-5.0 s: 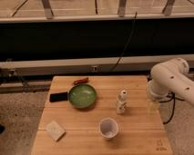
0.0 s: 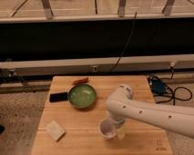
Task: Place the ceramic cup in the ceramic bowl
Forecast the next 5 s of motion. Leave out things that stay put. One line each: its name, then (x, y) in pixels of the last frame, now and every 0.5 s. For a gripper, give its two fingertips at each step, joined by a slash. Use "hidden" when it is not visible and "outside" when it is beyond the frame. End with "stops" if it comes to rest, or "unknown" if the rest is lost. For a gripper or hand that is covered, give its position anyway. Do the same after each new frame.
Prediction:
white ceramic cup: (108, 129) (109, 130) (109, 132) (109, 133) (110, 134) (110, 135) (110, 136) (110, 137) (110, 138) (110, 139) (110, 139)
robot's right gripper: (119, 135)/(105, 116) (120, 137)/(105, 117) (121, 139)/(105, 119) (121, 140)/(105, 121) (121, 142)/(105, 122) (121, 143)/(105, 124) (121, 143)/(105, 124) stops

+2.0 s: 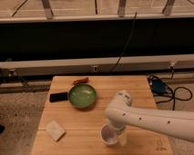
white ceramic cup: (110, 134) (110, 135) (110, 136) (110, 137) (110, 138) (110, 139) (110, 139) (109, 140) (109, 140) stops
robot's right gripper: (121, 142)/(105, 122) (121, 143)/(105, 124) (121, 143)/(105, 124) (121, 144)/(105, 125) (121, 144)/(105, 125) (121, 144)/(105, 125) (121, 145)/(105, 126) stops

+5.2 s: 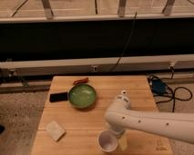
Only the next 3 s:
robot's right gripper: (121, 146)/(104, 127) (121, 146)/(104, 127) (123, 139)/(107, 121) (126, 138)/(110, 119) (128, 148)/(107, 128) (127, 150)/(105, 131) (127, 153)/(105, 136)

